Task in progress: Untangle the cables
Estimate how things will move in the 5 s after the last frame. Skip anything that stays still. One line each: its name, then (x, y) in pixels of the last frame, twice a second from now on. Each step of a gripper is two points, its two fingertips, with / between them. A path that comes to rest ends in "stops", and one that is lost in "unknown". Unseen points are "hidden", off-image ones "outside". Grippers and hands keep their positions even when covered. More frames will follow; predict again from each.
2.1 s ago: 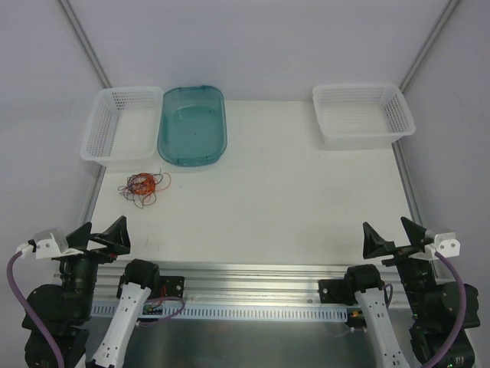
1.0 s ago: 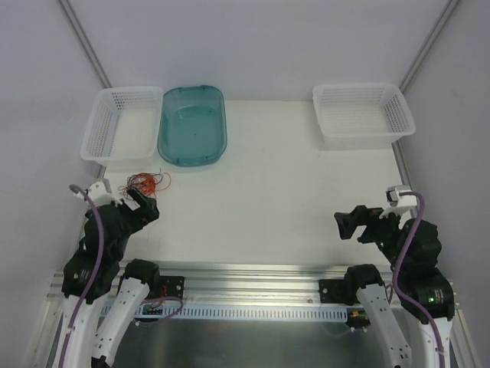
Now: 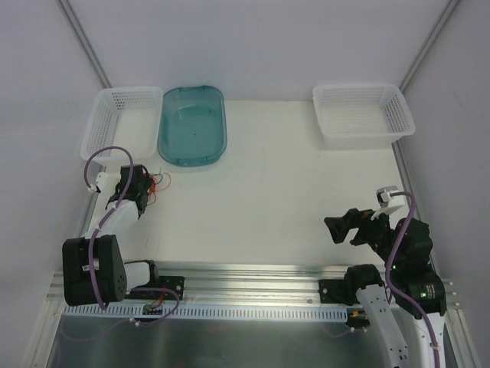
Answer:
orange and dark cable tangle: (143, 186) (148, 187) (180, 198) (223, 215) (237, 219) (243, 222) (244, 218) (243, 213) (243, 216) (243, 225) (245, 226)
short dark cable: (141, 189) (146, 189) (178, 198) (221, 212) (235, 214) (242, 217) (246, 214) (248, 211) (249, 215) (247, 223) (248, 225)
long dark cable: (142, 186) (148, 187) (180, 198) (222, 213) (236, 217) (243, 220) (245, 217) (246, 212) (248, 214) (245, 223) (247, 225)
robot's left gripper: (133, 206)/(142, 183) (141, 195)/(142, 193) (168, 202)/(168, 201) (213, 213)/(213, 213) (236, 219)/(236, 219) (238, 220)/(239, 220) (234, 213)/(235, 213) (218, 205)/(220, 205) (220, 217)/(221, 217) (225, 220)/(226, 220) (228, 219)/(229, 219)
robot's right gripper: (326, 218)/(351, 214) (325, 216)/(350, 211) (316, 217)/(339, 214) (286, 228)/(307, 224) (261, 220)/(280, 217) (250, 220)/(262, 219) (267, 215)/(267, 215) (299, 203)/(299, 203) (298, 206)/(298, 206) (268, 224)/(285, 218) (250, 222)/(265, 214)

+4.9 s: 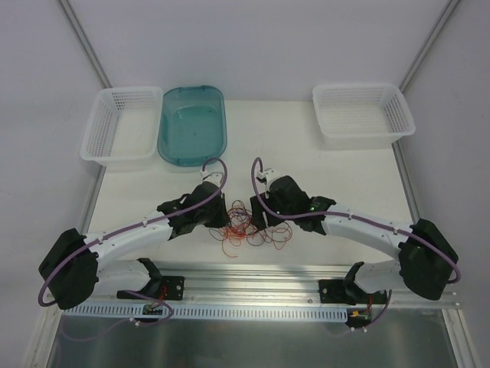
orange and dark cable tangle: (245, 226) (245, 227) (249, 216) (272, 207) (266, 212) (262, 216) (262, 211) (258, 211) (249, 226) (248, 228) (244, 221)
short dark cable: (248, 225) (248, 225) (253, 213) (275, 204) (269, 208) (264, 211) (265, 207) (261, 206) (252, 222) (250, 225) (248, 216)
long dark cable: (247, 225) (247, 225) (252, 214) (275, 204) (269, 209) (265, 212) (265, 207) (262, 207) (254, 226) (253, 228) (250, 223)
robot's left gripper: (228, 219)/(229, 219) (227, 220)/(228, 220) (223, 216)/(225, 216) (214, 210)/(230, 210) (222, 216)/(241, 212) (241, 227)/(255, 222) (243, 215)/(244, 215) (231, 204)/(232, 204) (229, 220)/(230, 220) (229, 219)/(229, 219) (218, 219)/(219, 219)
robot's right gripper: (252, 221)/(268, 213) (250, 222)/(253, 220) (259, 209)/(259, 208) (283, 201)/(283, 201) (271, 209)/(272, 209) (268, 209)/(269, 209) (276, 214)/(277, 214) (283, 208)/(296, 207) (260, 219)/(276, 210) (253, 219)/(265, 214) (266, 211)/(266, 211)

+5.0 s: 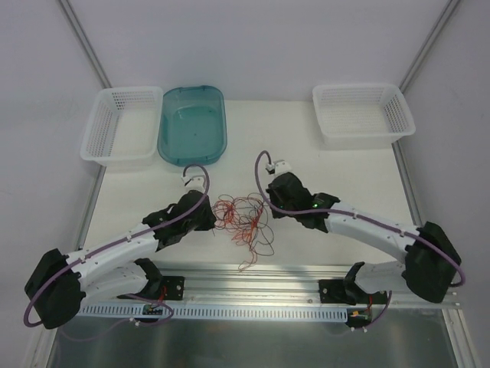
orange and dark cable tangle: (243, 221) (240, 209) (232, 221) (234, 224) (235, 226) (235, 226) (259, 216) (264, 216) (274, 221) (272, 217) (250, 209)
short dark cable: (248, 215) (253, 205) (240, 218) (241, 219) (242, 220) (241, 218) (262, 207) (268, 205) (275, 209) (277, 207) (287, 198)
long dark cable: (250, 222) (243, 213) (235, 225) (238, 227) (239, 228) (239, 228) (263, 217) (268, 217) (278, 221) (276, 217) (258, 210)
robot's left gripper: (214, 218)/(215, 218) (215, 201)/(216, 201) (218, 218)/(218, 218) (223, 221)/(223, 221) (224, 222)/(224, 222) (223, 221)/(226, 221) (212, 216)/(231, 216) (221, 215)/(239, 215) (251, 217)/(267, 214) (267, 219)/(268, 219) (225, 209)/(225, 209)
robot's right gripper: (272, 205)/(272, 205) (307, 194)/(307, 194) (292, 210)/(300, 209) (254, 222)/(265, 215) (236, 216)/(245, 207) (240, 210)/(240, 210) (266, 189)/(266, 189) (274, 189)/(274, 189) (272, 193)/(272, 193) (272, 196)/(272, 196) (323, 182)/(323, 182)

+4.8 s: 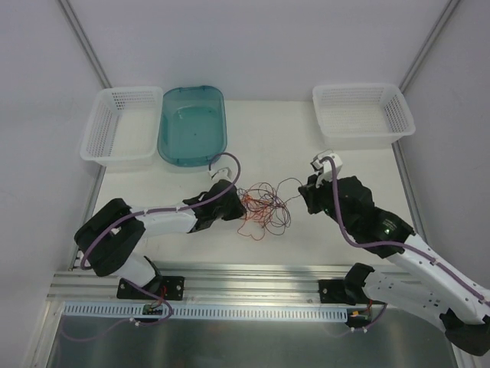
orange and dark cable tangle: (261, 208) (228, 212) (217, 212) (211, 213) stops
short dark cable: (277, 199) (309, 194) (331, 208) (327, 215) (315, 210) (339, 134) (362, 85) (363, 62) (351, 113) stops
long dark cable: (267, 209) (238, 212) (228, 211) (223, 210) stops
robot's left gripper: (245, 209)/(245, 209) (201, 209)/(201, 209) (187, 216)/(188, 216) (193, 218)/(204, 215) (194, 200)/(219, 199) (169, 195)/(196, 194) (165, 198)/(193, 198) (165, 200)/(192, 200) (165, 201)/(192, 200) (166, 200)/(194, 199) (180, 208)/(205, 206)
robot's right gripper: (301, 187)/(301, 187) (353, 184)/(353, 184) (364, 186)/(364, 186) (334, 193)/(334, 193) (326, 184)/(326, 184) (363, 112)/(363, 112) (390, 47)/(390, 48) (389, 35)/(390, 35) (358, 94)/(373, 98) (338, 90)/(364, 96) (272, 182)/(296, 180)

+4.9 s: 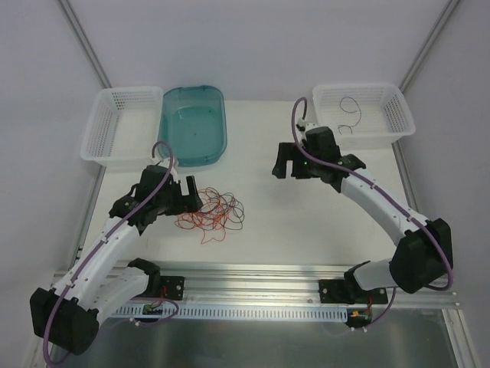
orange and dark cable tangle: (210, 214) (210, 214) (210, 214) (210, 214) (215, 214) (236, 219) (243, 220) (243, 220) (241, 221) (251, 216) (248, 222)
long dark cable: (222, 211) (222, 211) (222, 211) (222, 211) (227, 208) (244, 204) (249, 202) (249, 203) (251, 203) (256, 195) (255, 201)
robot's left gripper: (177, 206)/(202, 203) (200, 208)/(219, 222) (203, 206)/(212, 223) (206, 217)/(207, 219) (231, 196)/(232, 196) (247, 172)/(247, 172) (247, 174)/(247, 174) (246, 175)/(247, 175) (224, 181)/(247, 187) (222, 196)/(244, 205) (236, 202)/(254, 208)
robot's right gripper: (275, 171)/(299, 170) (270, 207)/(292, 201) (271, 208)/(292, 201) (268, 208)/(289, 201) (267, 209)/(288, 201) (268, 208)/(287, 199) (250, 210)/(265, 198) (241, 211)/(248, 206) (245, 196)/(245, 196) (253, 186)/(253, 186) (253, 189)/(253, 189)

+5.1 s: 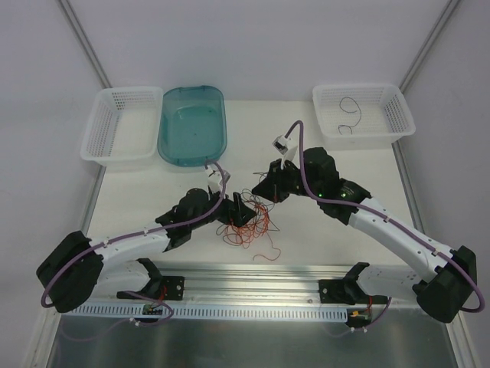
orange and dark cable tangle: (248, 223) (248, 223) (228, 216) (201, 217) (189, 219) (191, 220) (196, 217) (199, 215) stops
long dark cable: (255, 202) (255, 202) (259, 193) (277, 184) (292, 180) (273, 195) (266, 196) (266, 196) (266, 196) (266, 197) (270, 192)
robot's left gripper: (239, 205)/(256, 212) (257, 211)/(258, 212) (226, 201)/(227, 201) (192, 202)/(192, 202) (177, 209)/(177, 209) (183, 204)/(183, 203) (189, 204)/(190, 204) (193, 202)/(193, 202) (195, 202)/(195, 202) (194, 202)/(195, 202) (186, 201)/(187, 201)
robot's right gripper: (253, 190)/(253, 190) (251, 192)/(251, 192) (283, 186)/(283, 186) (336, 170)/(336, 170) (382, 154)/(382, 154) (330, 198)/(331, 199) (285, 199)/(304, 193) (241, 206)/(253, 193) (222, 201)/(232, 189) (222, 197)/(222, 197) (262, 170)/(262, 170)

